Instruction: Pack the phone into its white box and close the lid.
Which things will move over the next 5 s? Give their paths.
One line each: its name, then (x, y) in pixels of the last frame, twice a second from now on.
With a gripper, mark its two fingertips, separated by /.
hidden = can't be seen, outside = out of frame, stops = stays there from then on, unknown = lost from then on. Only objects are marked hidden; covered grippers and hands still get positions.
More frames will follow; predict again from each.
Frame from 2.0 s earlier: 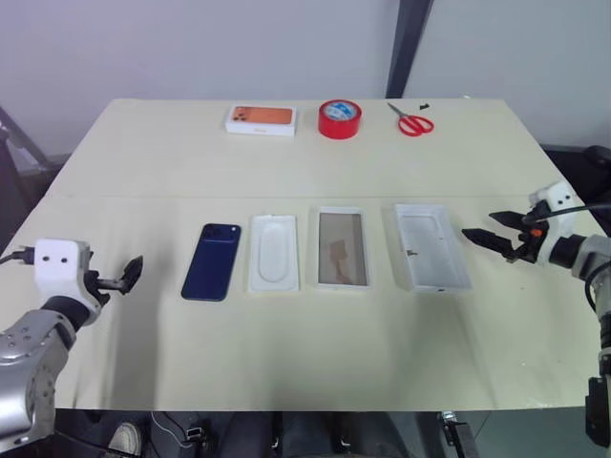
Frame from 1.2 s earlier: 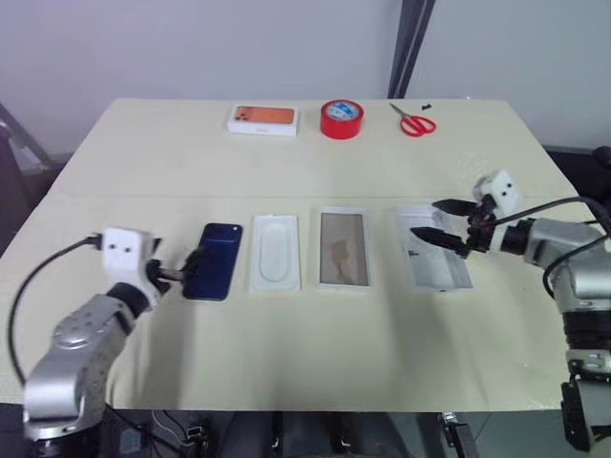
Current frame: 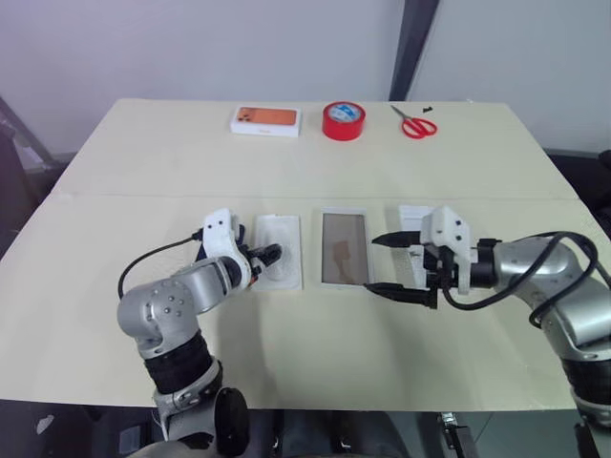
white moulded insert tray: (278, 252) (274, 237) (267, 220) (263, 211) (268, 209) (283, 225) (298, 241) (306, 251) (302, 253) (300, 254) (297, 254)
white box base with brown interior: (343, 248) (343, 248) (332, 250) (314, 254) (303, 256) (304, 256) (306, 256) (305, 257) (302, 257) stops
left gripper: (280, 247)/(268, 259) (270, 245)/(264, 245) (256, 228)/(252, 229) (249, 216)/(248, 224) (253, 212)/(253, 224) (271, 224)/(269, 234) (289, 237)/(285, 245) (313, 238)/(293, 253) (262, 239)/(239, 258) (242, 288)/(213, 260) (236, 302)/(210, 272)
right gripper: (363, 285)/(371, 241) (360, 291)/(368, 246) (336, 299)/(343, 264) (307, 299)/(312, 280) (290, 305)/(292, 286) (308, 295)/(313, 271) (326, 284)/(335, 255) (338, 276)/(348, 246) (327, 229)/(328, 226) (287, 238)/(288, 234) (293, 251)/(294, 247)

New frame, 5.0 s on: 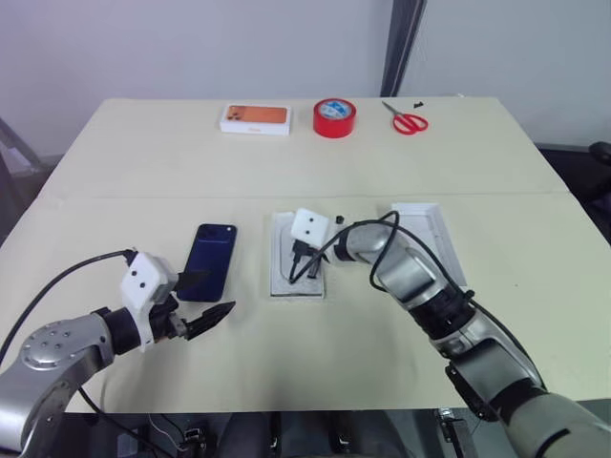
dark blue phone: (212, 261) (212, 261) (212, 261) (206, 261) (222, 260) (228, 258) (231, 256) (250, 252) (287, 251) (300, 258) (299, 258)
left gripper: (236, 302)/(210, 272) (214, 282)/(189, 272) (188, 260)/(164, 272) (204, 255)/(186, 264) (229, 261)/(212, 268) (230, 262)/(216, 269) (227, 264)/(217, 271) (243, 261)/(236, 269) (283, 257)/(274, 266) (300, 258)/(287, 267) (298, 256)/(281, 265)
right gripper: (293, 251)/(294, 247) (280, 250)/(281, 246) (264, 244)/(265, 241) (229, 266)/(230, 262) (241, 268)/(241, 264) (244, 263)/(245, 260) (244, 259)/(245, 255) (280, 253)/(281, 250) (319, 251)/(320, 248) stops

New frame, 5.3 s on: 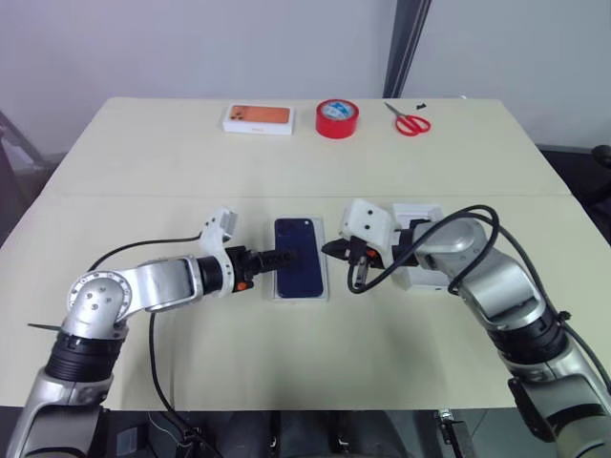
dark blue phone: (298, 258) (298, 258) (296, 258) (294, 258) (295, 258) (298, 258) (320, 261) (371, 281) (381, 284) (381, 284) (394, 283)
white moulded insert tray: (298, 258) (298, 258) (298, 258) (298, 258) (298, 258) (298, 258) (320, 262) (372, 281) (382, 284) (382, 284) (395, 283)
white box base with brown interior: (299, 259) (299, 259) (299, 259) (299, 259) (299, 259) (299, 259) (321, 263) (372, 282) (382, 285) (382, 285) (395, 284)
left gripper: (297, 255)/(278, 263) (258, 241)/(234, 253) (231, 252)/(205, 252) (225, 282)/(201, 257) (238, 274)/(224, 257) (260, 260)/(256, 258) (293, 262)/(290, 259) (342, 280)/(339, 276) (342, 279)/(339, 275) (328, 263)/(325, 257) (329, 259)/(326, 252)
right gripper: (321, 250)/(323, 247) (316, 246)/(318, 243) (299, 244)/(301, 241) (273, 248)/(274, 245) (301, 249)/(302, 245) (331, 257)/(332, 253) (340, 264)/(341, 260) (391, 281)/(392, 275) (411, 287)/(428, 258) (400, 262)/(421, 255) (407, 249)/(421, 252)

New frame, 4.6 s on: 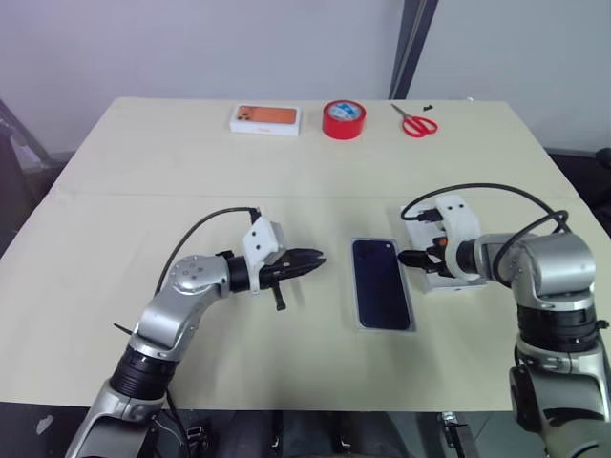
dark blue phone: (381, 284) (398, 283) (401, 282) (401, 282) (401, 282) (401, 282) (401, 282) (401, 282) (401, 282) (406, 284) hidden
white moulded insert tray: (382, 284) (398, 283) (401, 282) (401, 282) (401, 282) (401, 282) (401, 282) (401, 282) (401, 282) (406, 284) hidden
white box base with brown interior: (382, 285) (398, 284) (401, 283) (401, 283) (401, 283) (401, 283) (401, 283) (401, 283) (401, 283) (406, 285) (407, 285)
white box lid with blue phone picture: (441, 248) (443, 246) (445, 245) (446, 246) (435, 237) (376, 209) (334, 250) (365, 279) (362, 280) (373, 283) (400, 282)
left gripper: (326, 260)/(323, 253) (330, 259)/(327, 252) (332, 258)/(329, 251) (334, 257)/(331, 251) (326, 251)/(323, 245) (293, 230)/(289, 226) (318, 238)/(314, 233) (368, 262)/(365, 258) (318, 235)/(315, 230) (340, 266)/(337, 262) (365, 276)/(362, 271)
right gripper: (397, 256)/(417, 256) (409, 248)/(422, 251) (409, 239)/(418, 241) (408, 234)/(410, 228) (401, 219)/(400, 212) (367, 182)/(371, 186) (342, 224)/(346, 228) (410, 228)/(415, 233) (421, 260)/(424, 258) (411, 276)/(413, 272) (426, 272)/(428, 268)

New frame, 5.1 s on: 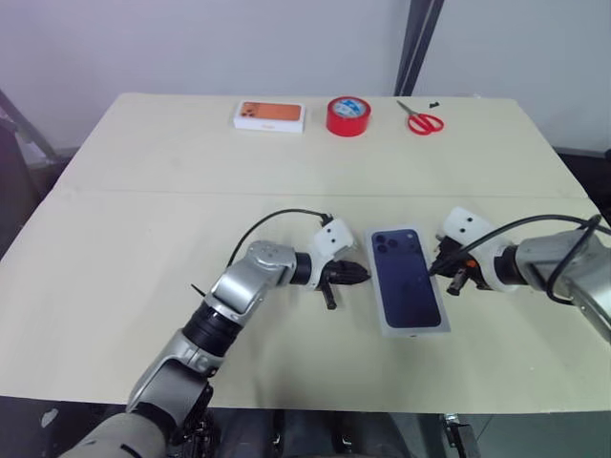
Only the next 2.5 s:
left gripper: (370, 277)/(368, 272) (374, 278)/(371, 273) (377, 280)/(373, 275) (380, 274)/(376, 269) (383, 262)/(380, 258) (390, 248)/(387, 243)
right gripper: (431, 270)/(432, 266) (432, 272)/(434, 268) (433, 272)/(435, 268) (435, 264)/(437, 260) (432, 283)/(434, 279) (429, 305)/(432, 302)

